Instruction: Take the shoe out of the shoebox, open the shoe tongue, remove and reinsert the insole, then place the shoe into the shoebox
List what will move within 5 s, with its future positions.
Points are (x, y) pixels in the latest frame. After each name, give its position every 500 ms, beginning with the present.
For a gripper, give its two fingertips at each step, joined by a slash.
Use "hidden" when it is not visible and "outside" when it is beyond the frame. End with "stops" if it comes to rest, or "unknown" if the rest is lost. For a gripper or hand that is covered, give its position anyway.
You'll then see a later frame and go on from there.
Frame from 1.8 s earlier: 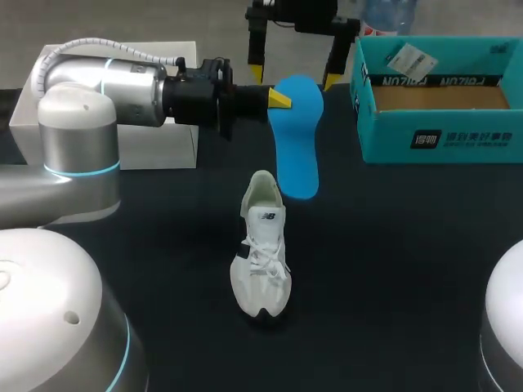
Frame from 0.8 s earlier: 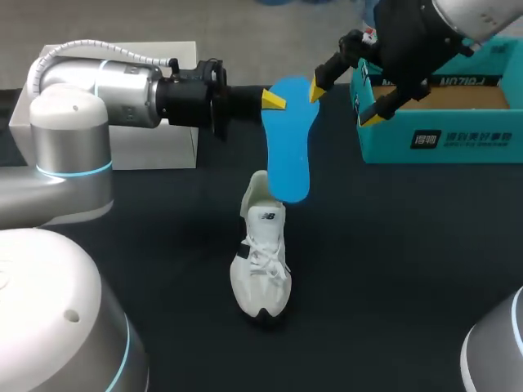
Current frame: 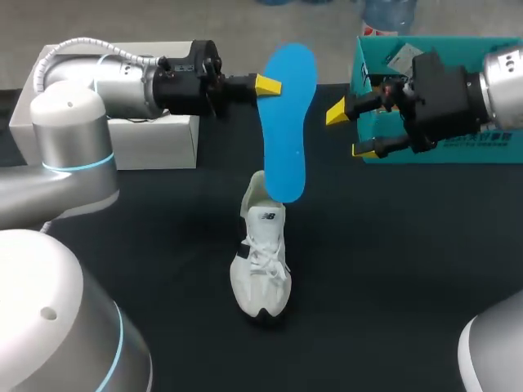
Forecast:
blue and black insole: (286, 119) (286, 104) (286, 91) (284, 85) (284, 80) (284, 79) (287, 87) (289, 95) (293, 99) (300, 98) (306, 98)
robot's left gripper: (281, 92)/(280, 90) (278, 83)/(278, 83) (277, 81)/(277, 82) (275, 77)/(275, 78) (276, 74)/(275, 77) (273, 78)/(273, 82) (273, 82)/(273, 86) (277, 98)/(277, 101) (282, 107)/(282, 109) (291, 105)/(291, 107) (300, 106)/(300, 108)
robot's right gripper: (328, 121)/(352, 149) (342, 125)/(347, 156) (348, 122)/(345, 152) (351, 125)/(345, 154) (355, 119)/(349, 149) (355, 117)/(349, 147) (351, 120)/(345, 151) (349, 109)/(343, 142) (342, 103)/(337, 135) (328, 98)/(328, 127) (321, 100)/(321, 113)

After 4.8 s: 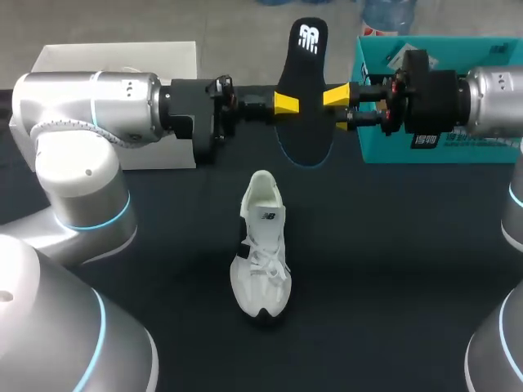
blue and black insole: (305, 98) (309, 99) (312, 98) (314, 94) (314, 89) (315, 83) (300, 75) (285, 66) (270, 57) (263, 76) (256, 95)
robot's left gripper: (297, 107)/(297, 109) (302, 105)/(302, 107) (305, 106)/(305, 109) (307, 104)/(306, 110) (278, 90)/(273, 118) (233, 89)/(226, 116) (186, 77)/(181, 105) (154, 71)/(150, 99) (150, 69)/(145, 97) stops
robot's right gripper: (323, 101)/(324, 116) (320, 103)/(320, 109) (318, 104)/(318, 110) (317, 104)/(317, 106) (319, 106)/(320, 107) (317, 97)/(318, 98) (299, 85)/(299, 86) (280, 75)/(281, 76) (272, 77)/(272, 78) (273, 94)/(274, 94) (259, 121)/(259, 121)

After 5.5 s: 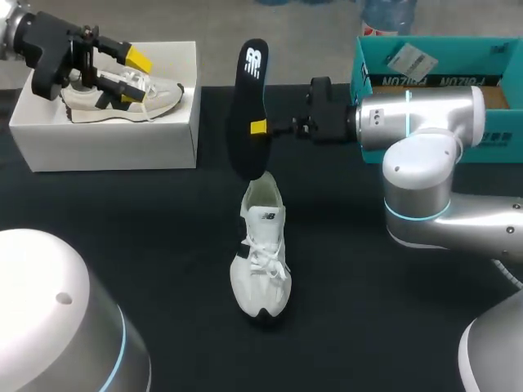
blue and black insole: (249, 114) (244, 128) (240, 140) (242, 140) (244, 139) (243, 149) (245, 154) (248, 126) (229, 111) (234, 132) (238, 150)
robot's right gripper: (251, 129)/(252, 129) (244, 141)/(244, 142) (241, 160)/(242, 160) (243, 161)/(244, 161) (245, 155)/(246, 155) (245, 166)/(246, 166) (246, 169)/(247, 170) (249, 143)/(249, 143) (232, 129)/(232, 129) (238, 150)/(238, 151) (241, 169)/(242, 169)

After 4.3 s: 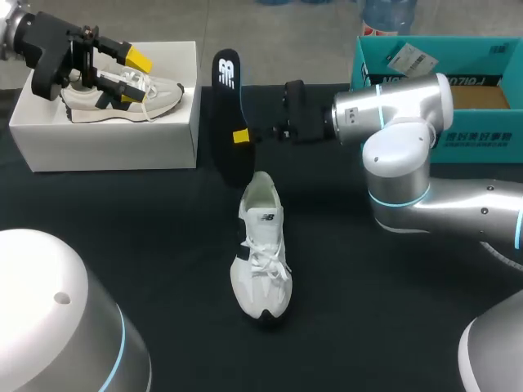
blue and black insole: (231, 122) (237, 147) (239, 154) (253, 141) (255, 151) (259, 162) (258, 179) (258, 183) (260, 183) (261, 186) (261, 198)
robot's right gripper: (234, 139)/(235, 139) (240, 164)/(241, 164) (242, 171)/(243, 171) (255, 159)/(256, 159) (257, 169)/(257, 169) (262, 178)/(262, 178) (261, 196)/(262, 195) (262, 204)/(262, 204) (261, 193)/(263, 192) (266, 189)/(266, 189) (264, 208)/(265, 208)

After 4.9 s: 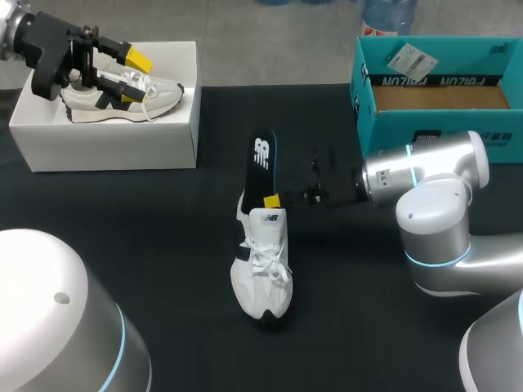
blue and black insole: (261, 197) (260, 201) (261, 202) (260, 216) (260, 219) (259, 221) (259, 230) (259, 236) (259, 235) (260, 238) (261, 240)
robot's right gripper: (265, 204)/(265, 204) (264, 202)/(267, 201) (269, 190)/(269, 190) (268, 210)/(268, 210) (265, 196)/(270, 195) (267, 183)/(268, 183) (265, 201)/(265, 202) (262, 208)/(264, 208) (263, 194)/(264, 194) (263, 207)/(263, 207) (259, 203)/(266, 203)

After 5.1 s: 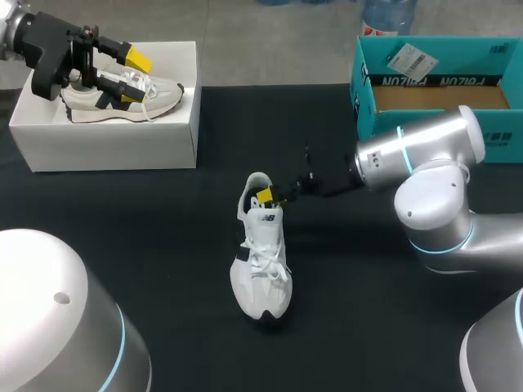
robot's right gripper: (259, 200)/(268, 200) (263, 186)/(274, 187) (270, 176)/(271, 176) (271, 177)/(271, 177) (273, 179)/(273, 179) (269, 182)/(269, 182) (266, 180)/(266, 180) (263, 179)/(263, 179) (261, 196)/(261, 196) (260, 208)/(260, 208) (259, 214)/(259, 214)

